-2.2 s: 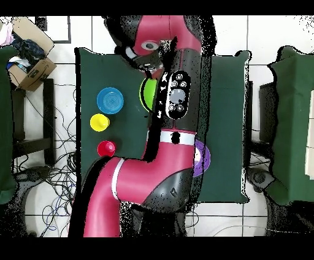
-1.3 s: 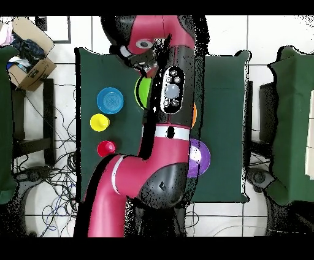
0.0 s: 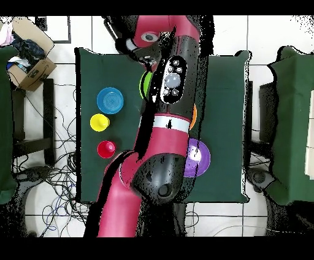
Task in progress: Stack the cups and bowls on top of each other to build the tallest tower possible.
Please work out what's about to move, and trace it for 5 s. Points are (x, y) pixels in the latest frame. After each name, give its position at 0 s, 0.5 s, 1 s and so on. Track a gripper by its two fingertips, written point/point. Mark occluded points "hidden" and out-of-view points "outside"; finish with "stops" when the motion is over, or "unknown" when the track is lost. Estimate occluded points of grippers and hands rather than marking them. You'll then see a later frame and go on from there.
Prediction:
gripper: (159, 73)/(159, 73) (158, 73)/(158, 73) (160, 73)/(160, 73) (161, 73)/(161, 73) (161, 73)/(161, 73) (161, 71)/(161, 71) (165, 71)/(165, 71) (169, 72)/(169, 72) (167, 76)/(167, 76) (160, 80)/(160, 80) (158, 77)/(158, 77)

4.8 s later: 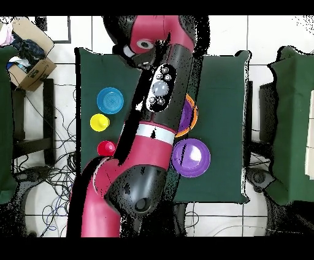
gripper: (157, 78)/(157, 78) (159, 74)/(159, 74) (163, 74)/(163, 74) (167, 77)/(167, 77) (166, 77)/(166, 77) (166, 77)/(166, 77) (164, 75)/(164, 75) stops

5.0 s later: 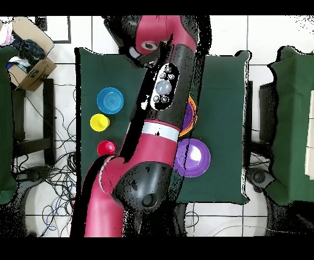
gripper: (163, 75)/(163, 75) (163, 75)/(163, 75) (163, 75)/(163, 75) (164, 75)/(164, 75) (163, 75)/(163, 75) (161, 79)/(161, 79) (158, 84)/(158, 84) (158, 84)/(158, 84) (159, 83)/(159, 83) (161, 83)/(161, 83) (162, 82)/(162, 82)

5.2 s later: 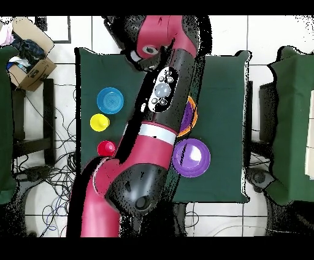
gripper: (162, 81)/(162, 81) (168, 79)/(168, 79) (168, 80)/(168, 80) (167, 80)/(167, 80) (161, 79)/(161, 79) (161, 79)/(161, 79) (161, 80)/(161, 80) (162, 83)/(162, 83) (162, 84)/(162, 84) (162, 84)/(162, 84) (160, 80)/(165, 87)

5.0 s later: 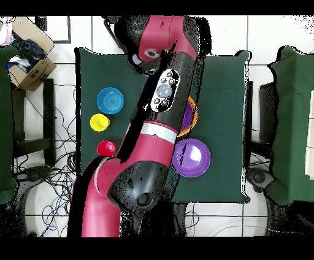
green bowl: hidden hidden (158, 97) (161, 97) (168, 95) (172, 91) (170, 95) (169, 103) (173, 106) (170, 107) (165, 103)
gripper: (160, 80)/(165, 87) (160, 80)/(165, 87) (160, 80)/(165, 87) (160, 80)/(165, 87) (159, 79)/(159, 79) (157, 77)/(157, 77) (157, 77)/(157, 77) (159, 82)/(159, 82) (166, 83)/(166, 83) (162, 85)/(162, 85) (151, 82)/(151, 82)

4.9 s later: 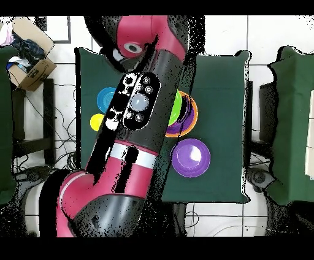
green bowl: (165, 106) (165, 92) (161, 95) (161, 97) (162, 96) (166, 97) (166, 103) (166, 110) (169, 110) (171, 110) (168, 107)
gripper: (154, 85)/(154, 85) (150, 74)/(150, 74) (151, 80)/(151, 80) (148, 82)/(148, 82) (149, 78)/(149, 78) (153, 78)/(153, 78) (154, 82)/(154, 82) (155, 90)/(155, 90) (158, 90)/(158, 90) (159, 90)/(159, 90) (157, 87)/(157, 87)

